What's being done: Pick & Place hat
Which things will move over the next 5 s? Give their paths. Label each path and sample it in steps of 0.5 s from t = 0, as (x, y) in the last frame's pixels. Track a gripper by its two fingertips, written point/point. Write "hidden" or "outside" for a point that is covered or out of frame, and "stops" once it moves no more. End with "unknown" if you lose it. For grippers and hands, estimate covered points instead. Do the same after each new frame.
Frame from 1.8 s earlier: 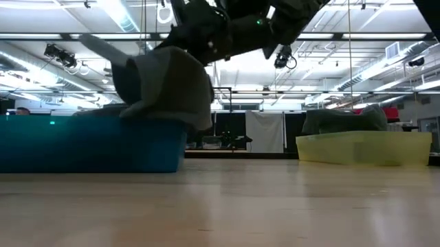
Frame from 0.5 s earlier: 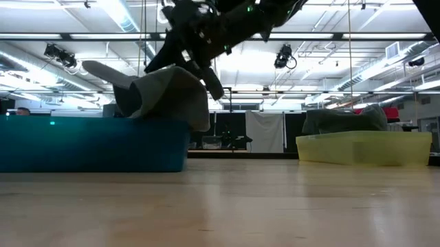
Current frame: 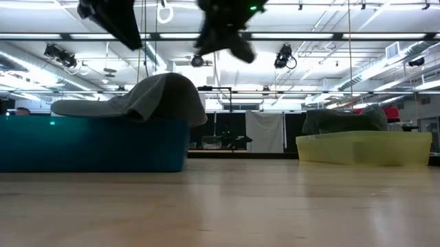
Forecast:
grey baseball cap: (147, 102) (147, 102) (135, 123) (132, 129) (132, 128) (127, 131) (126, 136) (127, 136) stops
blue plastic bin: (91, 144) (91, 144) (89, 144) (86, 144) (86, 144) (88, 144) (96, 145) (99, 145) (103, 145) stops
robot's left gripper: (136, 49)/(141, 48) (105, 91)/(107, 92) (70, 136)/(71, 137) (74, 132)/(76, 132) (108, 30)/(109, 29) (104, 30)/(106, 29) (105, 30)/(107, 28) (109, 24)/(110, 23) outside outside outside
robot's right gripper: (197, 54)/(194, 46) (261, 57)/(261, 57) (229, 81)/(229, 81) (225, 75)/(225, 75) (186, 100)/(186, 101) (151, 126)/(151, 126) (151, 149)/(151, 149) (188, 43)/(188, 43) outside outside outside

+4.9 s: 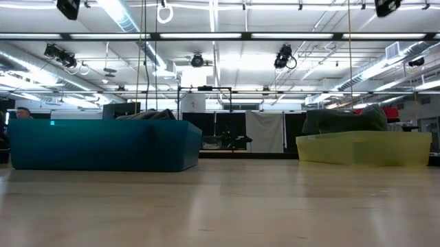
robot's left gripper: outside (86, 8)/(83, 5) (85, 8)/(82, 6) (82, 9)/(78, 6) (82, 21)/(78, 19) stops
robot's right gripper: outside (371, 4)/(370, 5) (373, 18)/(372, 19) (380, 28)/(378, 29) (379, 33)/(377, 34) stops

